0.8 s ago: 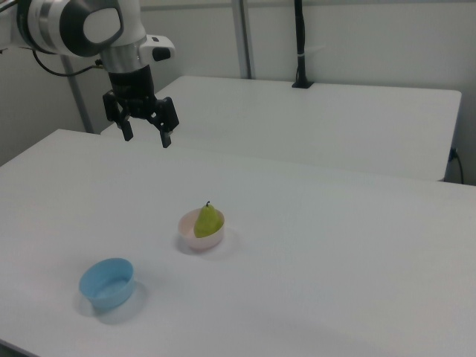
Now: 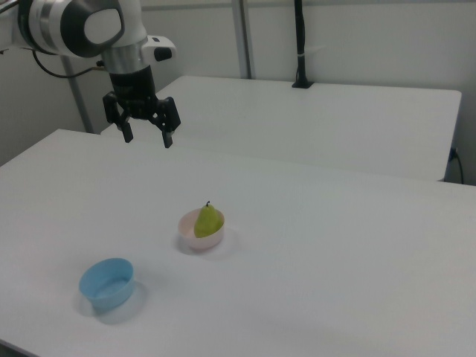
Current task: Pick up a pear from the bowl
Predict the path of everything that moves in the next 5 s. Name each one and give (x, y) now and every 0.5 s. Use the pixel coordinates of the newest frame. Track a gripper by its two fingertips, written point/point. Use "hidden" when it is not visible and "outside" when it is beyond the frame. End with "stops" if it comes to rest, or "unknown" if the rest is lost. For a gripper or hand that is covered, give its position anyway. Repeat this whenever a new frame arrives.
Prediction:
green pear: (209, 222) (209, 222) (209, 222) (207, 223) (206, 223) (202, 215) (192, 189) (188, 167) (211, 172) (267, 206) (300, 229)
gripper: (168, 146)/(132, 141) (202, 159)/(163, 162) (220, 189)/(184, 192) (225, 212)/(192, 210) (221, 218)/(191, 216) (216, 223)/(197, 221) (209, 203)/(190, 201) (195, 162)/(175, 159) (222, 163)/(201, 160) (287, 198)/(264, 194) (319, 238)/(297, 233)

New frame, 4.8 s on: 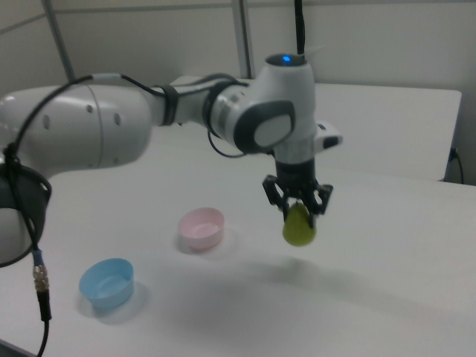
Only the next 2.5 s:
green pear: (299, 225) (301, 235) (304, 244) (306, 253) stops
gripper: (312, 225)/(289, 220) (320, 245)/(298, 240) (326, 251)/(294, 244) (311, 207)/(273, 200) (219, 148)/(185, 138) (160, 142)/(127, 135)

